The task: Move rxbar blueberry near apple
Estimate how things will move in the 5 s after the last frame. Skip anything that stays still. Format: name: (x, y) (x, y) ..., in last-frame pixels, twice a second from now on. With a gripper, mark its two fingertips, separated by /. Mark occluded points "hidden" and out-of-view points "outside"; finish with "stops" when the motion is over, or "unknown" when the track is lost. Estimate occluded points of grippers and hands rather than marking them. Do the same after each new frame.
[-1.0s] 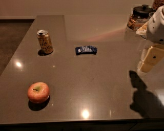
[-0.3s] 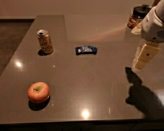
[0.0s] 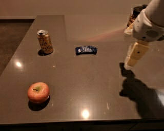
blue RXBAR blueberry bar: (86, 50) (86, 50) (86, 50) (86, 50) (86, 50) (86, 50) (86, 51) (87, 52) (87, 57) (81, 61) (76, 68)
robot gripper: (127, 67)/(125, 32) (116, 63)/(114, 32) (106, 60)/(105, 32) (97, 57)/(97, 34) (91, 58)/(91, 37) (87, 58)/(88, 40) (85, 55)/(85, 46) (85, 53)/(84, 49) (86, 52)/(84, 50) (80, 57)/(79, 54) (75, 62)/(73, 60)

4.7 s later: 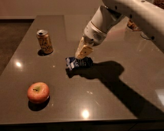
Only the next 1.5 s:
blue RXBAR blueberry bar: (79, 63) (74, 70) (68, 77) (65, 82)
robot gripper: (78, 58)/(77, 56) (73, 65)/(71, 62) (67, 71)/(65, 69) (64, 76)/(62, 73)

